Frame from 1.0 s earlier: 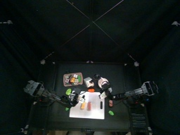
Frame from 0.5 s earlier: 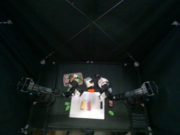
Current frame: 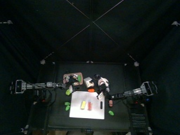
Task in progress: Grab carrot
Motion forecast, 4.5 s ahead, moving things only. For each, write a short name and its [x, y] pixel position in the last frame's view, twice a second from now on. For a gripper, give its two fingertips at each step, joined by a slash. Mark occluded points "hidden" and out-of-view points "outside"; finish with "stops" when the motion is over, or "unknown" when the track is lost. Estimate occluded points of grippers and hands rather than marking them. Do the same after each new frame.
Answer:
left gripper: [71, 94]/[80, 88] [70, 94]/[79, 88] [69, 94]/[78, 90] [67, 96]/[77, 92] [66, 97]/[76, 94] [65, 96]/[75, 91] [65, 94]/[74, 89] stops
right gripper: [98, 99]/[96, 96] [96, 99]/[95, 96] [95, 98]/[93, 94] [94, 98]/[92, 92] [93, 98]/[91, 90] [92, 97]/[90, 90] [91, 95]/[89, 89] [90, 94]/[89, 89] [91, 93]/[88, 89] [92, 93]/[88, 88]

